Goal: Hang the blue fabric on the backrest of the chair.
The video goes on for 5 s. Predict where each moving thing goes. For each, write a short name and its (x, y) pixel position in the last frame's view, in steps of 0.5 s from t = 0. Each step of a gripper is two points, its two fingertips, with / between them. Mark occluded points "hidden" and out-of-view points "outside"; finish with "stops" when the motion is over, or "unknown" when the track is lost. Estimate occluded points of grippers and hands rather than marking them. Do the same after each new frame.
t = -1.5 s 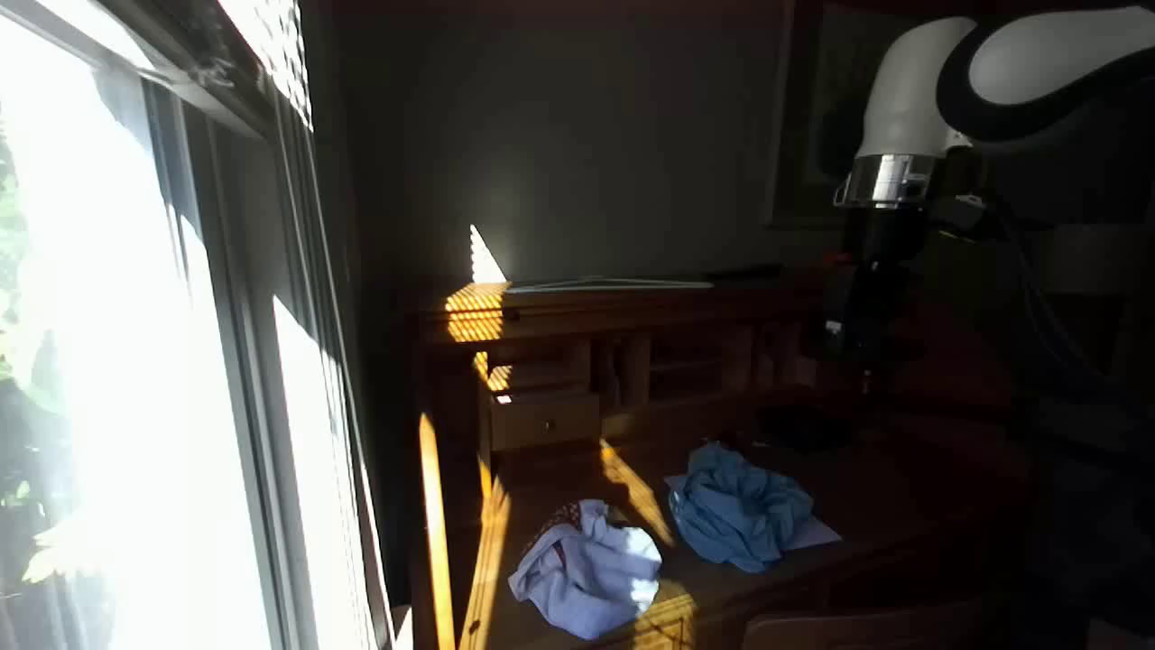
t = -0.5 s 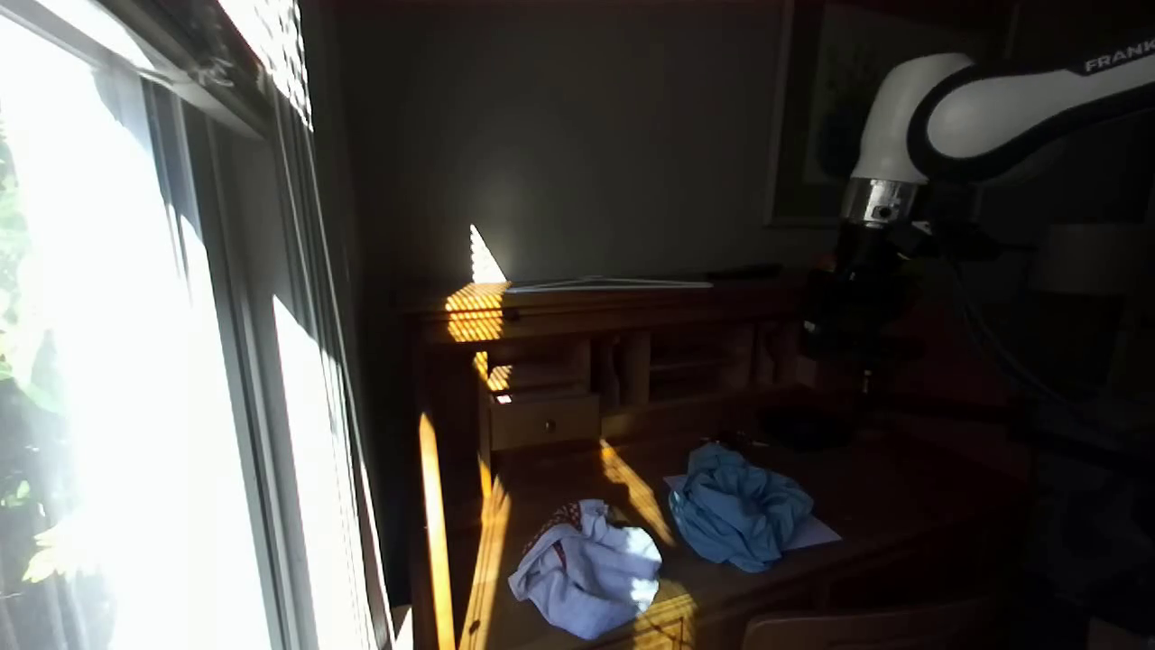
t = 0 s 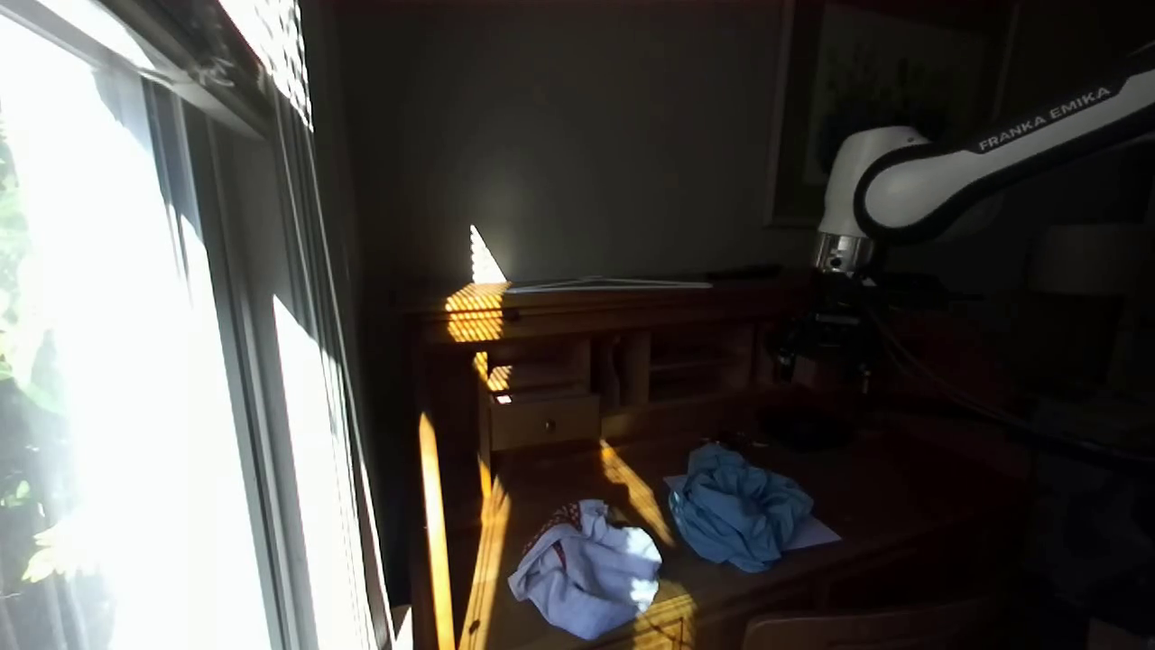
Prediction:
robot gripper: (781, 385)/(841, 386) (776, 405)/(835, 408) (771, 425)/(829, 429) (763, 445)/(819, 450) (731, 450)/(784, 461) (702, 450)/(751, 464) (695, 453)/(742, 468) (693, 457)/(738, 471) (698, 458)/(734, 470) (710, 449)/(725, 456) (709, 452)/(716, 456)

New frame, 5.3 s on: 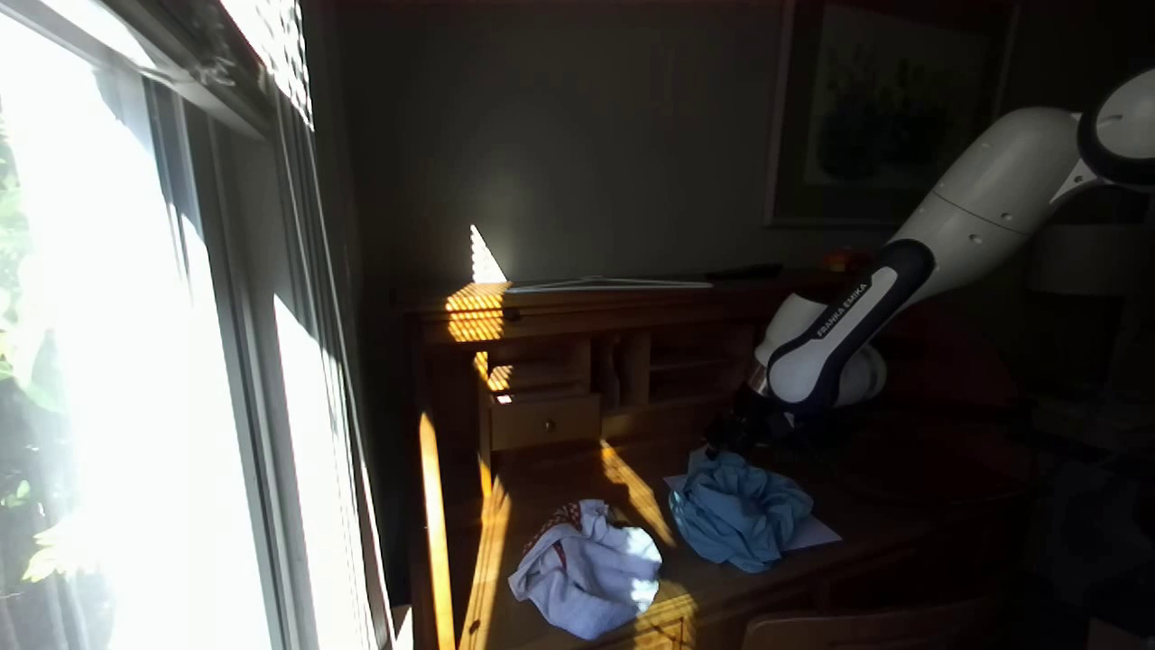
blue fabric: (738, 509) (738, 511) (738, 511) (736, 506) (734, 501) (733, 496) (737, 496) (741, 495) (748, 493) (772, 497) (805, 514)
white sheet of paper: (751, 511) (751, 511) (751, 511) (751, 511) (751, 511) (750, 511) (741, 511) (733, 511) stops
robot gripper: (709, 453)/(716, 457) (708, 455)/(715, 459) (713, 462)/(720, 466) (715, 437)/(723, 441) (718, 412)/(725, 415) (720, 387)/(728, 391) (727, 374)/(734, 377) (733, 362)/(740, 362) (740, 348)/(747, 347) (774, 346)/(781, 341) (829, 372)/(836, 364)

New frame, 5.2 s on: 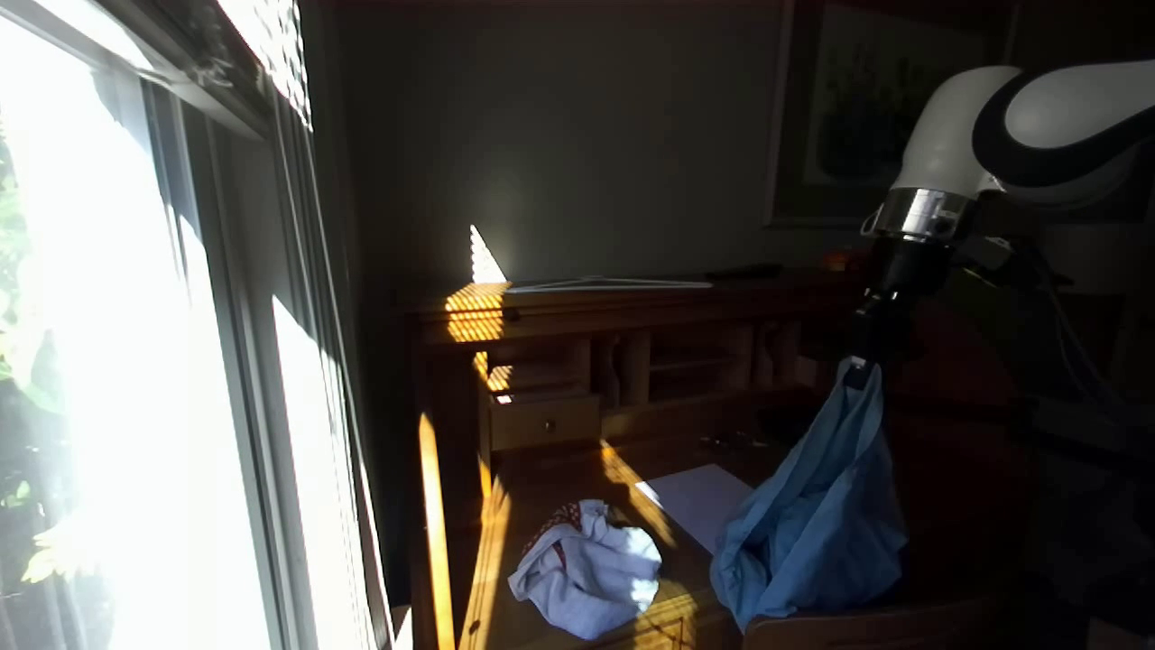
blue fabric: (818, 522) (846, 557) (873, 565) (885, 567) (944, 572) (1003, 601) (984, 608) (960, 617) (936, 622) (928, 625) (926, 628)
robot gripper: (852, 386)/(859, 377) (931, 458)/(934, 447) (1011, 507)/(1009, 495) (1033, 513)/(1029, 500) (1150, 542)/(1141, 529) outside (1126, 569)/(1117, 558) (1070, 599)/(1063, 588) (1006, 625)/(1002, 614) (985, 637)/(981, 628) (979, 645)/(976, 638)

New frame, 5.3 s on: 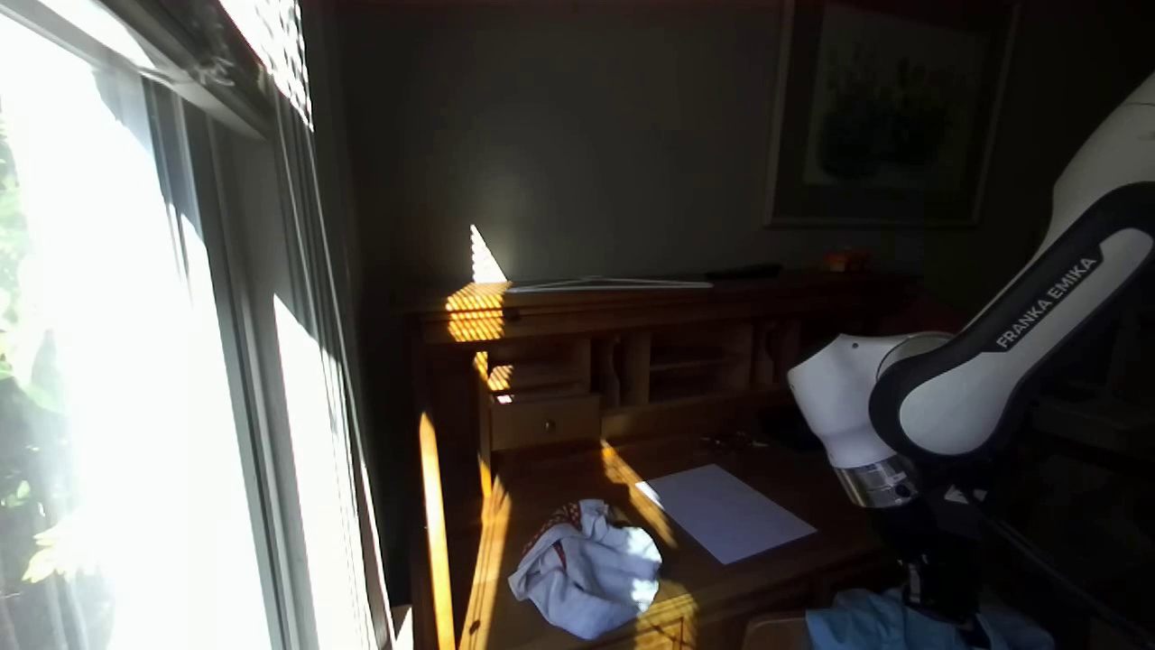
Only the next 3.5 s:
robot gripper: (975, 648)/(973, 645) (975, 648)/(977, 648) (949, 648)/(991, 648) (930, 648)/(992, 648) (909, 648)/(981, 643) (885, 627)/(960, 611) (865, 587)/(940, 569) (849, 546)/(923, 528)

